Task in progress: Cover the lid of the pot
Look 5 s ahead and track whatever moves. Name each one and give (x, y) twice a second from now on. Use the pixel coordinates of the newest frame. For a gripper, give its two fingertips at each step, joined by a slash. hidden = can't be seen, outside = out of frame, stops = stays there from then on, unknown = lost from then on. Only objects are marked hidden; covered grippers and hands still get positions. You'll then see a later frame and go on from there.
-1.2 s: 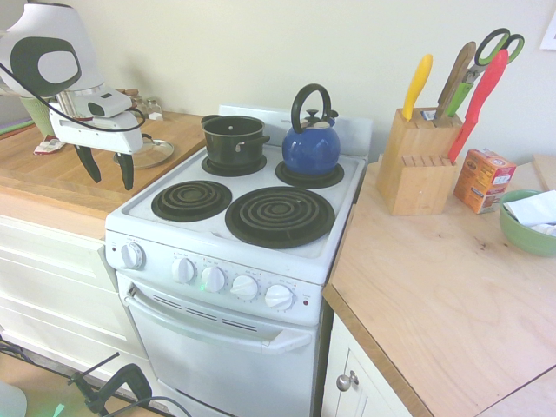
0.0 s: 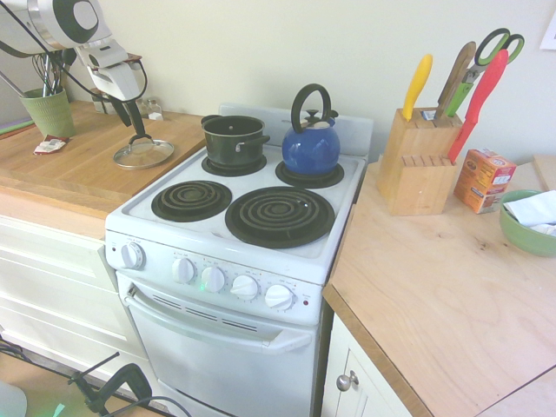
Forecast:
glass pot lid with black handle: (143, 152) (144, 152) (145, 152) (145, 151) (146, 148) (146, 144) (174, 131) (204, 116) (226, 110) (232, 117) (232, 122)
gripper: (143, 132)/(131, 125) (152, 143)/(140, 136) (152, 147)/(141, 140) (146, 149)/(138, 144) (146, 146)/(142, 144) (146, 142)/(146, 141) (154, 94)/(154, 94) (209, 81)/(209, 81) (230, 101)/(230, 101) (236, 109)/(236, 109) (234, 112)/(234, 112)

